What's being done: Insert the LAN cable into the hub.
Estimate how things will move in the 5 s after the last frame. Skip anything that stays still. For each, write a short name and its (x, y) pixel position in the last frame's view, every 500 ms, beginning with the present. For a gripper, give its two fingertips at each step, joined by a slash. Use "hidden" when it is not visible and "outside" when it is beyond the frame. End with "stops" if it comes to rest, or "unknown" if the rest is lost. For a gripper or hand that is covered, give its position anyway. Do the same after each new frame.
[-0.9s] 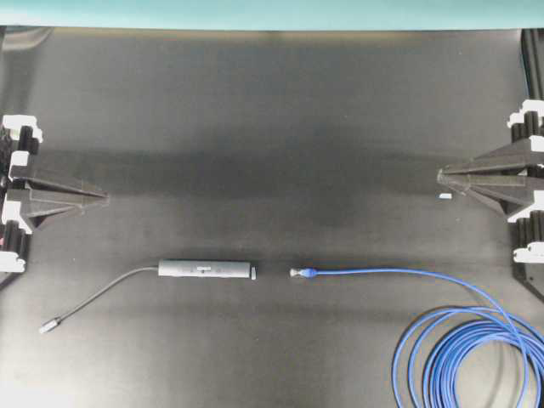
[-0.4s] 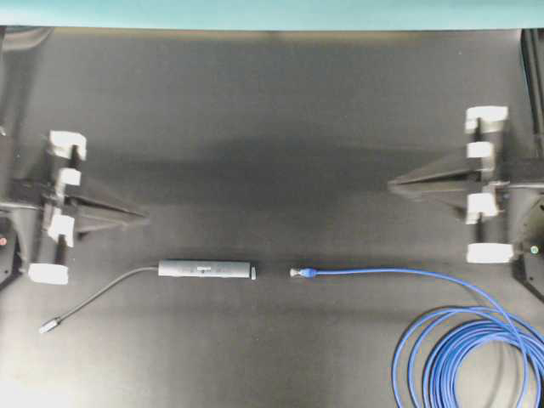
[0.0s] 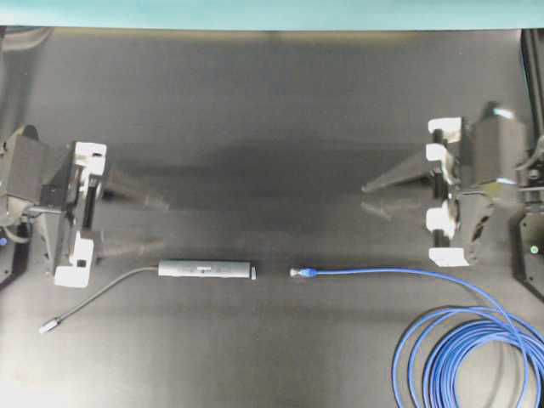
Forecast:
grey USB hub: (205, 269) (205, 269) (205, 269) (205, 269) (205, 269) (205, 266) (210, 264) (216, 266) stops
robot's left gripper: (177, 196)/(171, 241) (188, 214)/(181, 264) (214, 244)/(208, 289) (224, 247)/(219, 290) (224, 246)/(221, 287) (222, 255)/(221, 274) (237, 253)/(236, 272) (238, 257)/(236, 276) stops
robot's right gripper: (363, 208)/(364, 181) (344, 230)/(346, 170) (333, 234)/(335, 175) (333, 237)/(334, 179) (333, 240)/(334, 181) (334, 248)/(334, 189) (325, 286)/(321, 231) (316, 292)/(316, 242) (301, 291)/(301, 247) (310, 291)/(311, 259) (313, 285)/(313, 272)

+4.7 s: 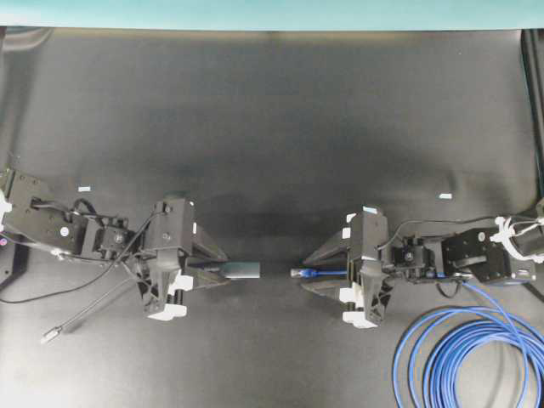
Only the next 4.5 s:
grey USB hub: (212, 269) (216, 271) (220, 272) (221, 272) (222, 272) (220, 273) (224, 274) (230, 275) stops
blue LAN cable plug: (303, 273) (308, 278) (308, 279) (293, 272) (284, 272) (279, 274) (280, 276) stops
robot's left gripper: (237, 258)/(236, 278) (237, 258)/(236, 278) (247, 261)/(245, 281) (247, 261)/(246, 281) (247, 261)/(246, 281) (247, 262)/(245, 282) (250, 262)/(248, 282) (261, 264)/(259, 285) stops
robot's right gripper: (311, 294)/(312, 264) (314, 287)/(315, 273) (309, 287)/(309, 273) (293, 277)/(293, 263) (284, 278)/(284, 264) (280, 280)/(280, 265) (277, 281)/(278, 266) (280, 284)/(280, 269) (275, 283)/(275, 268) (273, 282)/(273, 267)

